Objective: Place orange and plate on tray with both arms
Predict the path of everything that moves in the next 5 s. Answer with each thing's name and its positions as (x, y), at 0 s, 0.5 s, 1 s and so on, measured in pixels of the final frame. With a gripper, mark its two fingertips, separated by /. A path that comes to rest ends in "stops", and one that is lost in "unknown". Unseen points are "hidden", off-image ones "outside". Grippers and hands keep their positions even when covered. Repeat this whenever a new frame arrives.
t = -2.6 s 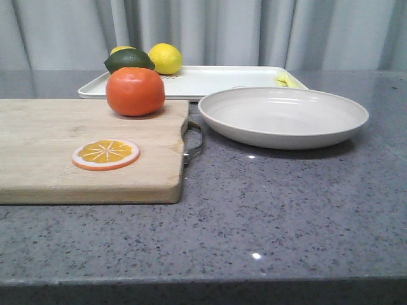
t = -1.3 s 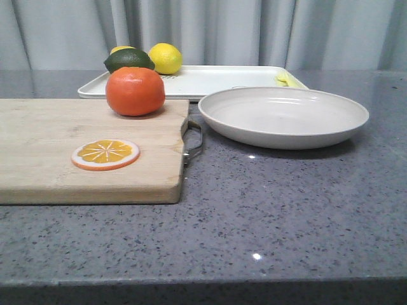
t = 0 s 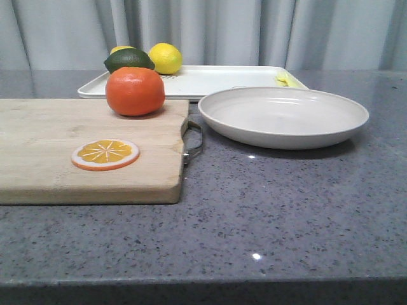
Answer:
whole orange: (135, 91) (135, 91) (135, 91) (135, 91) (135, 91) (136, 91) (140, 89) (167, 84) (227, 79) (263, 81) (262, 93)
robot's left gripper: outside outside outside outside (115, 25)/(163, 17) (133, 81)/(178, 79) (138, 89)/(173, 89) (152, 54)/(186, 52) (232, 34)/(271, 29) (257, 75)/(296, 74) (256, 90)/(297, 90)

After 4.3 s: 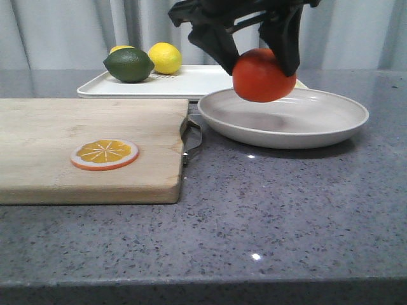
whole orange: (264, 76) (263, 88) (262, 99) (261, 104) stops
robot's left gripper: (256, 69)/(296, 67) (257, 88)/(296, 88) (255, 90)/(299, 90) (255, 48)/(287, 46) outside outside outside stops
robot's right gripper: outside outside outside outside outside outside outside outside (402, 44)/outside (331, 79)/(371, 82) (319, 109)/(356, 111)

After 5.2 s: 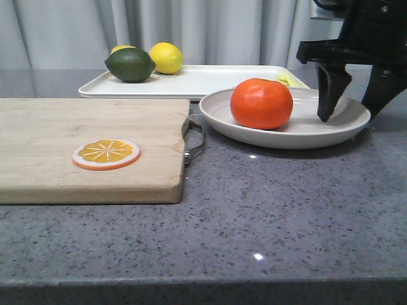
whole orange: (261, 104) (261, 105) (257, 103) (234, 82) (188, 41) (179, 48) (179, 64) (180, 65) (181, 69) stops
round white plate: (284, 118) (284, 118) (281, 113) (264, 89) (226, 51) (214, 56) (210, 69) (211, 70) (211, 74) (211, 78) (211, 78)
robot's right gripper: (318, 118)/(354, 119) (331, 118)/(343, 118) (338, 114)/(345, 115) (332, 48)/(335, 49) (280, 35)/(282, 36) (259, 46)/(261, 47) (255, 70)/(257, 71) (256, 76)/(258, 77) (252, 78)/(261, 82) (262, 48)/(272, 52) outside

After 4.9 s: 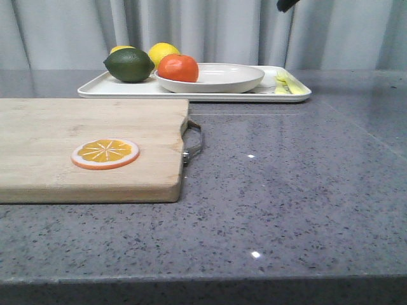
robot's right gripper: (277, 5)/(277, 5) outside outside outside stops

